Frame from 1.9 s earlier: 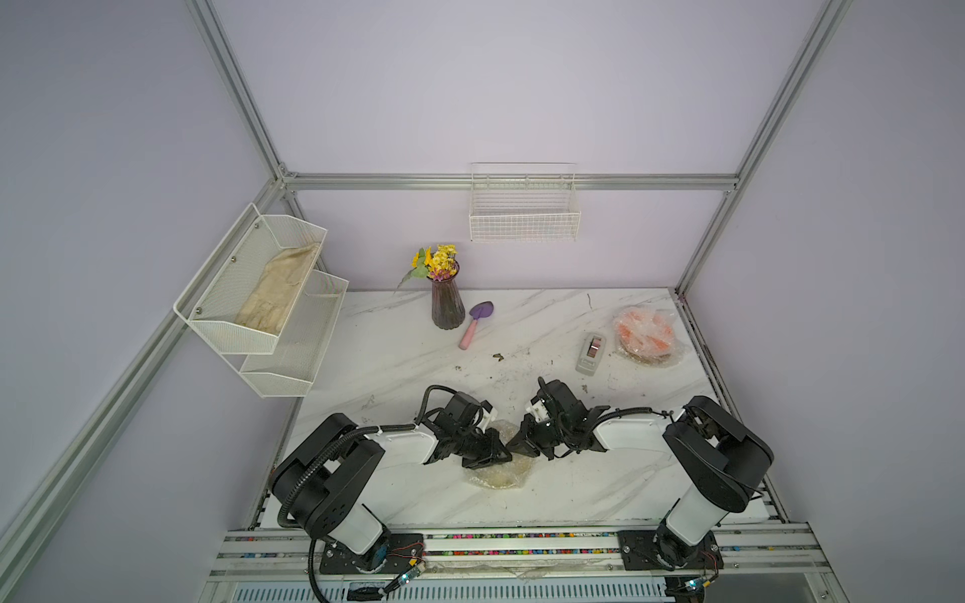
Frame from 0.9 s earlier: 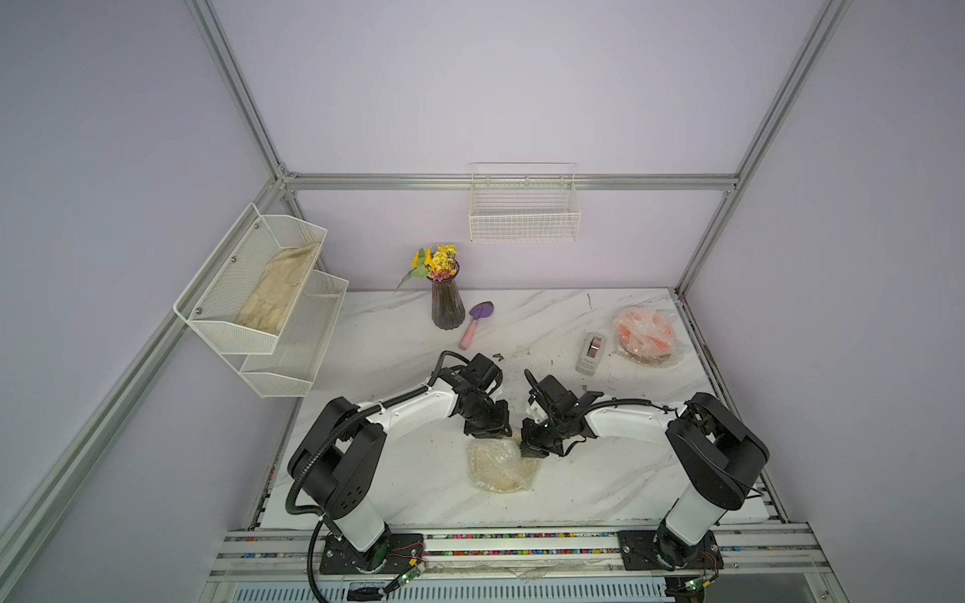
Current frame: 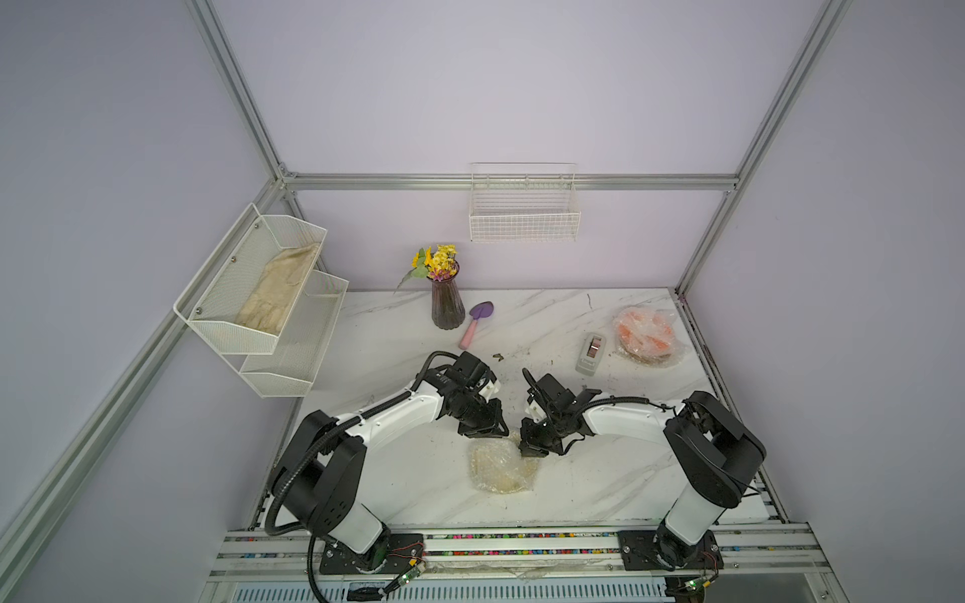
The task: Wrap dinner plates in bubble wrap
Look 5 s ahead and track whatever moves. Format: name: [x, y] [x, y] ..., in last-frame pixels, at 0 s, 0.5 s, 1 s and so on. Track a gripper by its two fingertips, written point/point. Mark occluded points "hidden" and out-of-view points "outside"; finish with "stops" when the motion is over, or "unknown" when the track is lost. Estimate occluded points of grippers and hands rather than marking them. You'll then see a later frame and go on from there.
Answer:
bubble-wrapped cream plate: [502, 463] [504, 464] [513, 470] [510, 472] [508, 473] [508, 473] [510, 473] [515, 461] [517, 452] [520, 454] [524, 457]
robot's left gripper: [504, 435]/[509, 434] [506, 453]/[511, 452] [511, 466]/[514, 465] [512, 468]/[516, 467] [500, 472]/[504, 471] [503, 471]/[507, 469] [504, 470]/[509, 468] [498, 448]/[505, 446] [506, 451]/[512, 449] [506, 451]/[513, 448] [517, 460]/[523, 459]
robot's right gripper: [519, 453]/[519, 453] [519, 453]/[519, 453] [523, 445]/[523, 445] [525, 473]/[525, 473] [508, 458]/[508, 458] [505, 445]/[506, 445] [525, 465]/[525, 465] [514, 437]/[514, 437] [514, 426]/[514, 426] [538, 445]/[538, 445] [536, 444]/[536, 445]

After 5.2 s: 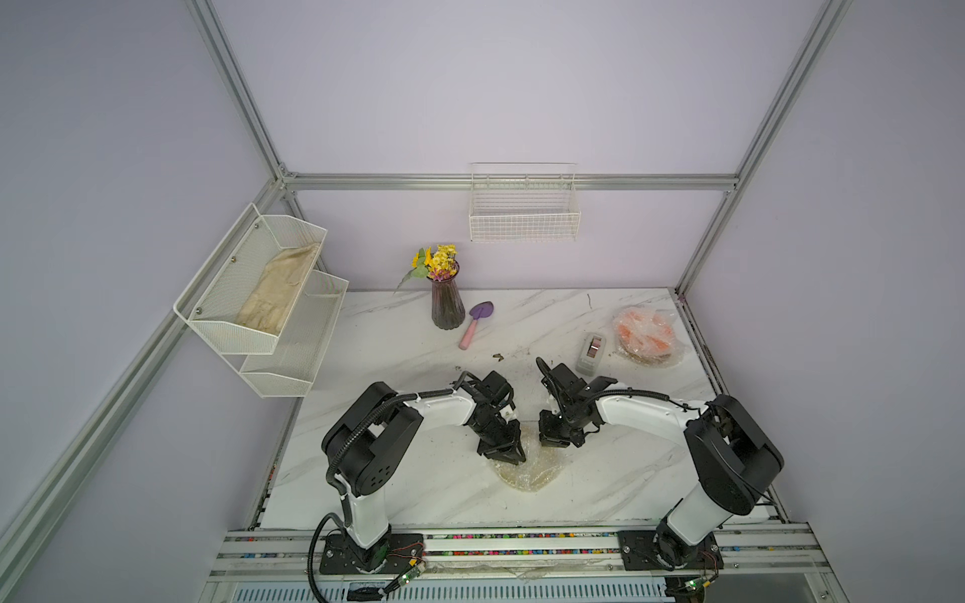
robot's right gripper: [544, 443]/[544, 443] [528, 445]/[528, 445] [532, 453]/[532, 453] [528, 450]/[528, 451] [529, 449]/[529, 449] [581, 362]/[587, 370] [591, 355]/[595, 363] [593, 349]/[596, 357] [590, 354]/[593, 362] [586, 353]/[588, 357] [589, 355]/[589, 355]

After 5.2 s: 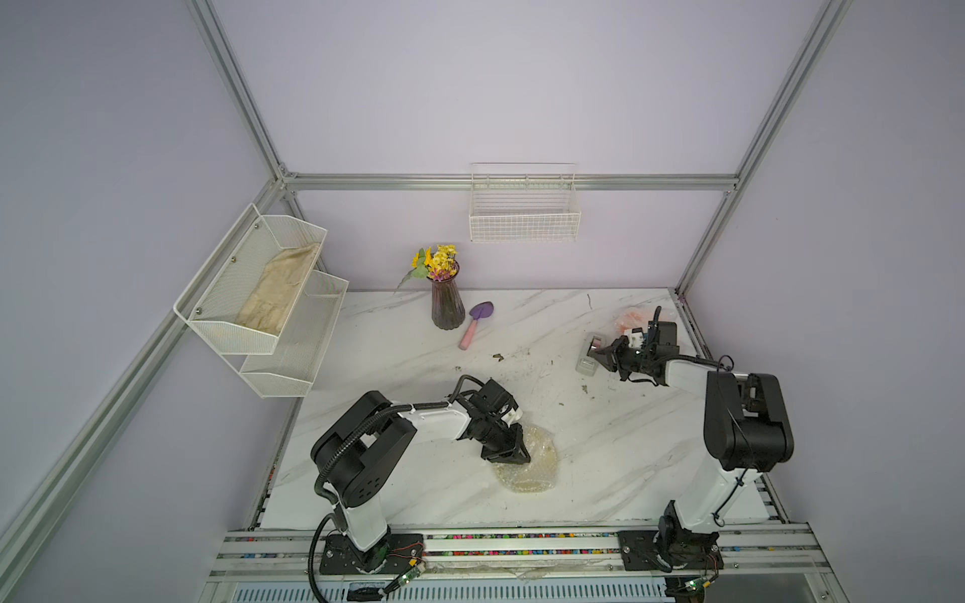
robot's right gripper: [590, 353]/[590, 353] [576, 386]/[576, 386] [571, 412]/[571, 413] [572, 399]/[577, 413] [583, 373]/[588, 382] [582, 370]/[583, 372] [582, 377]/[582, 377] [591, 382]/[591, 382] [586, 378]/[587, 378] [535, 444]/[536, 444] [524, 450]/[525, 450]

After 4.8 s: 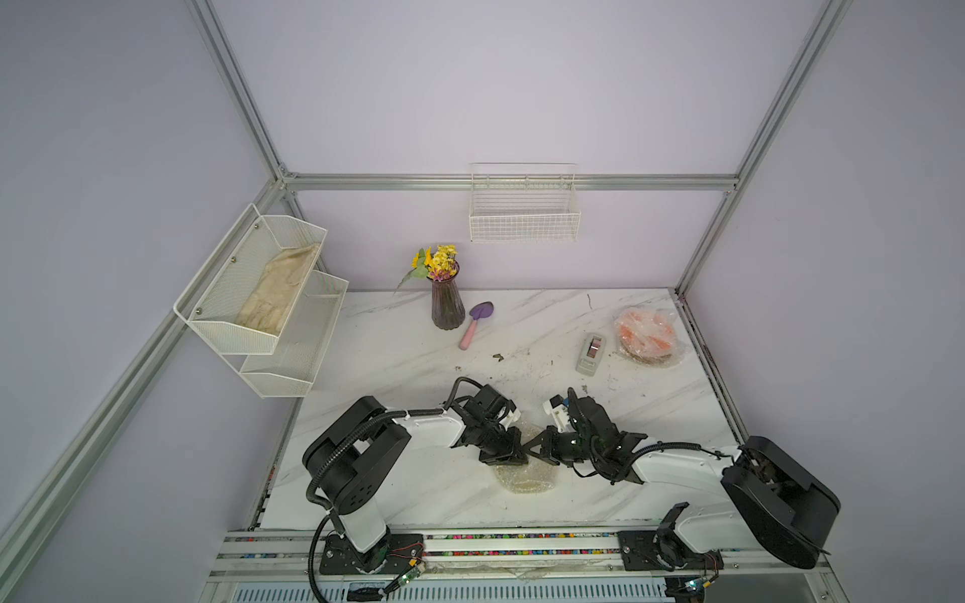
robot's left gripper: [523, 464]/[525, 464] [522, 464]/[524, 464] [507, 466]/[515, 464] [522, 466]/[527, 465] [526, 466]/[530, 465] [519, 460]/[524, 459] [540, 452]/[544, 451] [538, 473]/[539, 472] [540, 476]/[541, 476] [538, 473]/[540, 473] [527, 471]/[530, 471]
robot's right gripper: [523, 450]/[523, 450] [529, 447]/[529, 447] [531, 445]/[531, 445] [537, 441]/[537, 441] [533, 444]/[533, 444] [538, 454]/[538, 454] [538, 453]/[538, 453] [540, 453]/[540, 453] [545, 431]/[545, 431] [547, 461]/[548, 461] [546, 459]/[547, 459]

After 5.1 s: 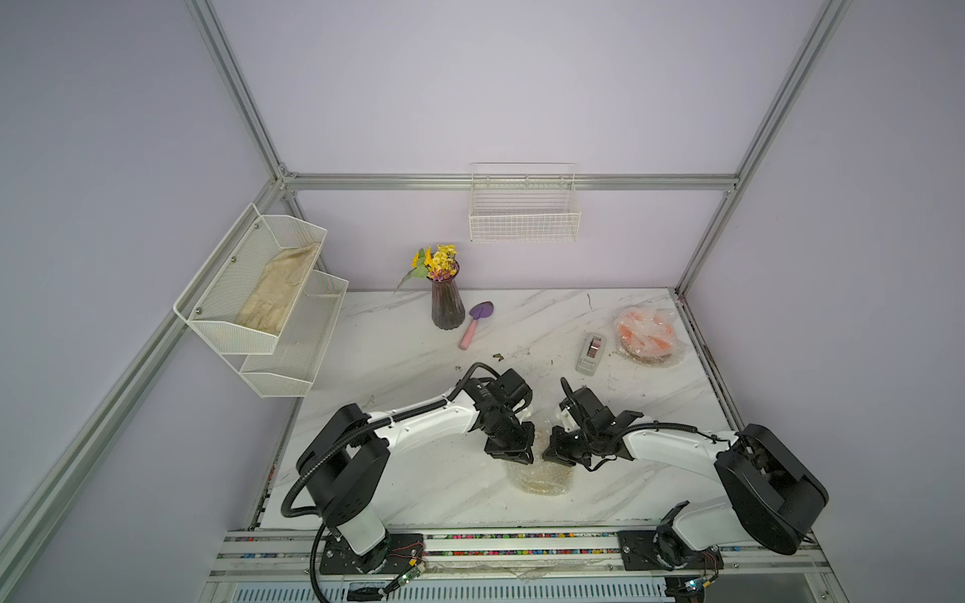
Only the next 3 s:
robot's left gripper: [530, 461]/[533, 461] [535, 466]/[537, 466] [531, 463]/[537, 463] [486, 403]/[515, 403] [375, 397]/[412, 397] [363, 378]/[400, 374] [370, 377]/[406, 375]
robot's right gripper: [546, 458]/[546, 458] [554, 442]/[559, 444] [563, 440]/[566, 441] [586, 394]/[613, 403] [614, 393]/[648, 395] [613, 377]/[646, 381] [610, 374]/[642, 377]

